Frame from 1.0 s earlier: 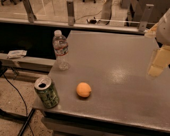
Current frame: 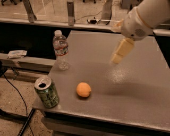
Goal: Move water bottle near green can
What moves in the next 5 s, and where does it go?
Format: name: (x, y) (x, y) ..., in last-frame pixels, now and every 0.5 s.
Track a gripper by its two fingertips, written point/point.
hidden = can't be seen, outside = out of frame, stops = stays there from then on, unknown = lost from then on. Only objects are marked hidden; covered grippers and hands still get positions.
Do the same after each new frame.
clear plastic water bottle: (61, 51) (61, 51) (61, 51) (61, 51) (61, 51) (61, 51) (61, 50) (61, 49) (59, 47) (55, 52) (50, 57)
robot gripper with yellow fingers: (112, 65)/(111, 29) (97, 60)/(98, 27) (82, 57)/(86, 26) (69, 56)/(75, 27) (58, 55)/(67, 28) (50, 53)/(59, 31) (48, 50)/(55, 35) (48, 47)/(53, 36) (47, 43)/(52, 33) (42, 48)/(45, 38) (35, 53)/(39, 42)

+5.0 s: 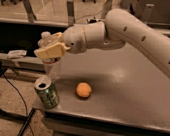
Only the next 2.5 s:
clear plastic water bottle: (50, 57) (45, 62) (44, 65) (45, 67) (45, 68) (45, 69)
robot gripper with yellow fingers: (35, 53)/(39, 42) (29, 59)/(33, 49) (28, 63)/(32, 52) (30, 66)/(35, 52) (33, 70)/(40, 48) (37, 74)/(45, 43)

